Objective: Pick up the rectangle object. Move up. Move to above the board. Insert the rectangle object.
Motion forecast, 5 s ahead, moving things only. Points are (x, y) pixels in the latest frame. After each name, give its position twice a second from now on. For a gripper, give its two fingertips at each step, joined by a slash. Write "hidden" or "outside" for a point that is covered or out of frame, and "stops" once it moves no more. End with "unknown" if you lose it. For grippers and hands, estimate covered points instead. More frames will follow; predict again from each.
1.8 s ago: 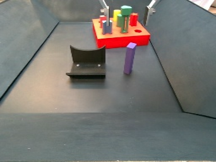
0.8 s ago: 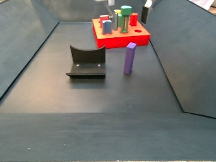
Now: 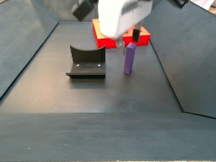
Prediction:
purple rectangular block: (130, 58) (130, 58) (131, 57) (132, 56) (130, 55) (132, 51) (135, 37) (137, 20) (139, 7) (139, 1) hidden
gripper: (122, 55)/(134, 42) (127, 63)/(136, 50) (128, 63)/(137, 50) (130, 59)/(134, 53) (129, 59)/(134, 53) (130, 57)/(135, 52) (132, 43)/(137, 38) (134, 23)/(140, 18) outside outside outside

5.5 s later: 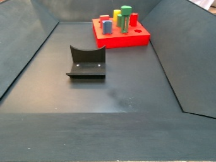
purple rectangular block: hidden hidden hidden hidden (104, 2) (103, 2) (103, 4) (103, 6) (103, 9) (102, 11) (102, 11)
gripper: outside outside outside outside outside outside (99, 0)/outside (99, 5)/(106, 4) (99, 9)/(106, 8) (98, 10)/(105, 9) (98, 10)/(105, 9)

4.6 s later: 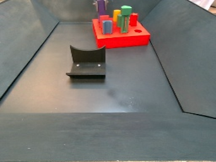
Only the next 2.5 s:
purple rectangular block: (102, 11) (102, 12) (103, 15) (102, 20) stops
gripper: (97, 10)/(105, 9) (98, 11)/(105, 10) (99, 15)/(106, 14) (99, 20)/(106, 20) stops

